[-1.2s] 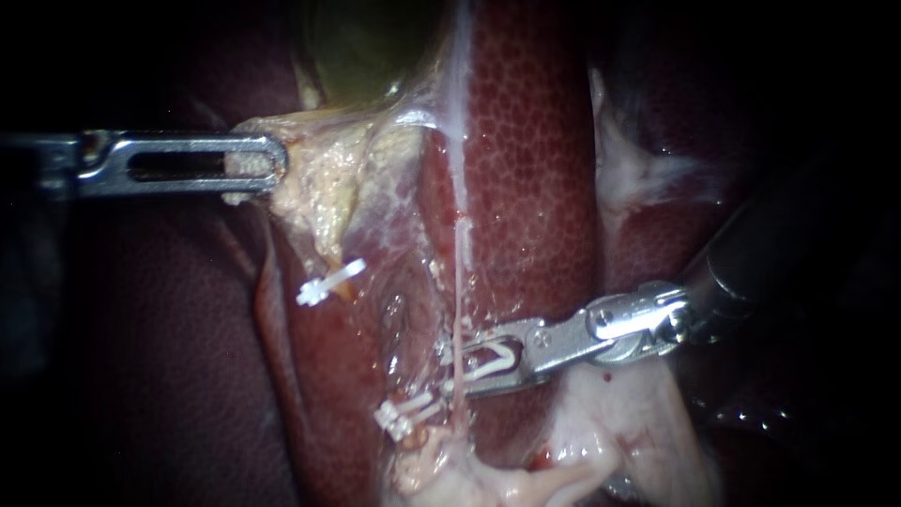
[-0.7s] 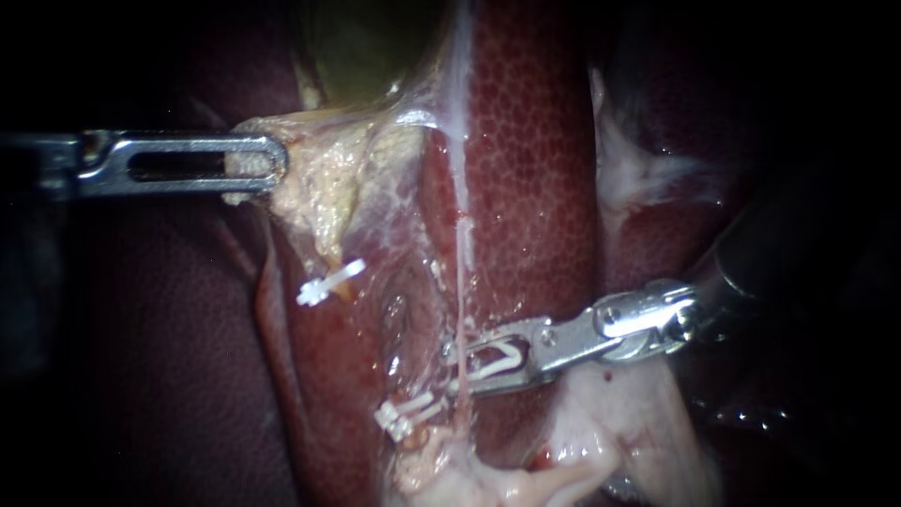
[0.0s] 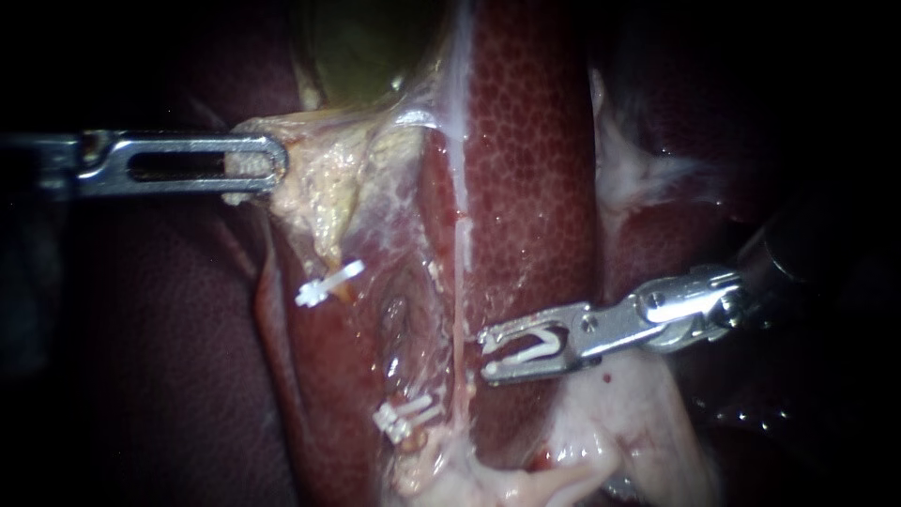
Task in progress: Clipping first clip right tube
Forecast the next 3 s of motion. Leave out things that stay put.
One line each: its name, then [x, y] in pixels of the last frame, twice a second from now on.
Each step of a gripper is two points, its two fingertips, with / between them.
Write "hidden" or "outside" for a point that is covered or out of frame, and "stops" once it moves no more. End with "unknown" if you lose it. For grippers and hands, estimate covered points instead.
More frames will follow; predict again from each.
white surgical clip: [522, 349] [511, 352] [495, 364] [476, 382] [461, 391] [454, 393] [452, 389]
right gripper: [480, 337]/[483, 375] [469, 334]/[473, 382] [455, 340]/[458, 400] [435, 359]/[443, 421] [420, 368]/[429, 429] [413, 377]/[421, 428] [409, 386]/[414, 412]

